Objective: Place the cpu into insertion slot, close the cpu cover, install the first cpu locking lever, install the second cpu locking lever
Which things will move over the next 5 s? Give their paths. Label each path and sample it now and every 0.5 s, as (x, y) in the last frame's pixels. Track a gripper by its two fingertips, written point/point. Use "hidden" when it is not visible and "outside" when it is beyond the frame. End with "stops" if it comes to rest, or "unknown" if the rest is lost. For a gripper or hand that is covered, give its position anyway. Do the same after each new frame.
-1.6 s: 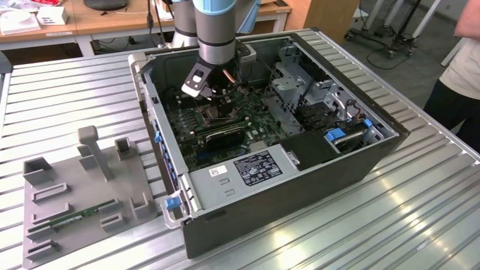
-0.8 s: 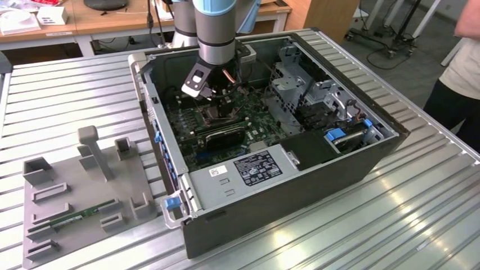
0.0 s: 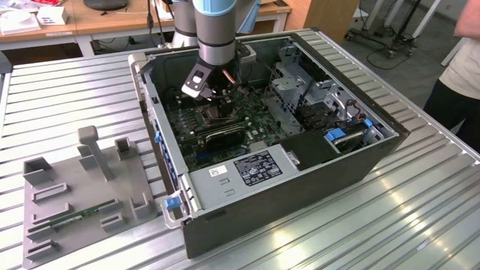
gripper: (223, 121)/(216, 110) (224, 123)/(215, 108) (224, 122)/(215, 108) (224, 121)/(215, 107) (224, 120)/(215, 105) (224, 118)/(216, 103) (224, 115)/(216, 101) stops

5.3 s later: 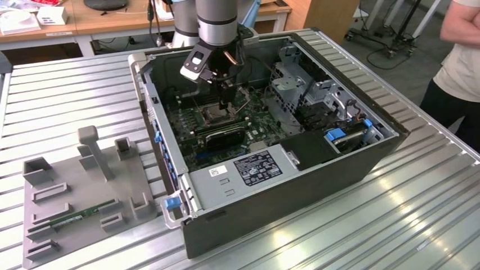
gripper: (224, 111)/(216, 97) (225, 111)/(216, 96) (225, 111)/(216, 96) (224, 111)/(216, 96) (223, 109)/(217, 99) (222, 107)/(219, 102) (220, 105)/(220, 104) stops

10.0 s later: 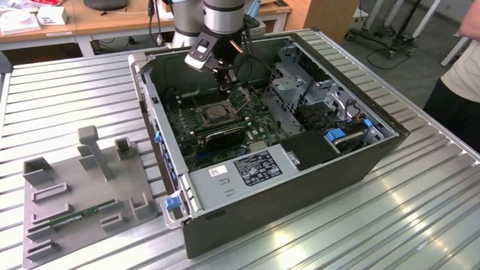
gripper: (223, 98)/(223, 98) (225, 98)/(225, 98) (230, 97)/(230, 96) (235, 95)/(235, 95) (240, 94)/(240, 94) (245, 93)/(245, 92) (250, 91)/(249, 91) (253, 91)/(253, 90) (254, 91)/(254, 90) (253, 92)/(253, 92) (253, 95)/(253, 95)

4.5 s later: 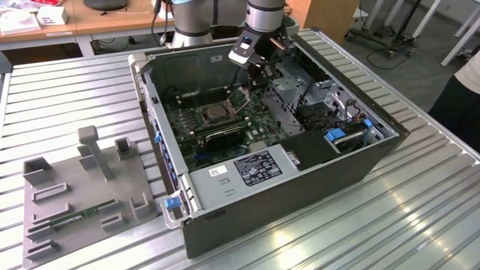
metal CPU socket cover: (238, 100) (238, 100) (238, 100) (238, 100) (237, 100) (237, 100) (237, 100) (236, 100) (234, 99) (232, 99) (226, 104)
gripper: (253, 92)/(253, 92) (253, 95)/(253, 95) (253, 95)/(253, 95) (252, 96)/(252, 95) (251, 96)/(251, 96) (251, 96)/(251, 96) (248, 97)/(248, 96) (246, 97)/(246, 97) (243, 98)/(243, 98) (239, 99)/(239, 99) (236, 100)/(236, 100)

